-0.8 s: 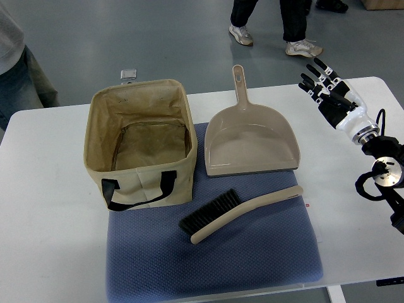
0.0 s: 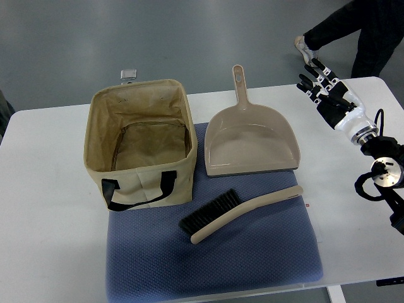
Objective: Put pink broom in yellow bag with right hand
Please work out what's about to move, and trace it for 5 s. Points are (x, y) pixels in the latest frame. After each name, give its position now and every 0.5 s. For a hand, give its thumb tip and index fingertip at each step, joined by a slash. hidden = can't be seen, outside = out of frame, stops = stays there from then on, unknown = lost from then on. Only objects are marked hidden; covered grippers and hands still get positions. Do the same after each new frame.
white and black robot right hand: (320, 96)/(313, 59) (320, 94)/(314, 57) (320, 93)/(312, 54) (318, 92)/(309, 50) (291, 94)/(290, 50) (271, 140)/(255, 87) (271, 199)/(236, 156) (273, 209)/(238, 177) (275, 208)/(244, 186) (271, 205)/(248, 191) (268, 205)/(253, 195)

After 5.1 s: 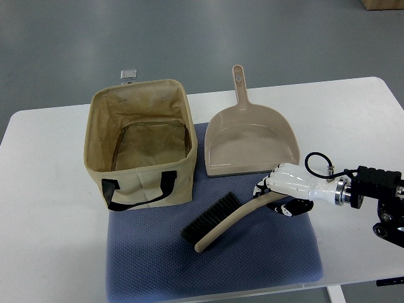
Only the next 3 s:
pink hand broom with black bristles: (234, 216) (243, 177) (247, 89) (199, 75) (173, 114) (162, 126) (153, 130)
white and black robot right hand: (267, 205)/(254, 196) (277, 157)/(264, 152) (289, 70)/(277, 62) (242, 53)/(227, 45) (223, 70)/(197, 30) (249, 67)/(238, 28) (284, 60)/(295, 29)

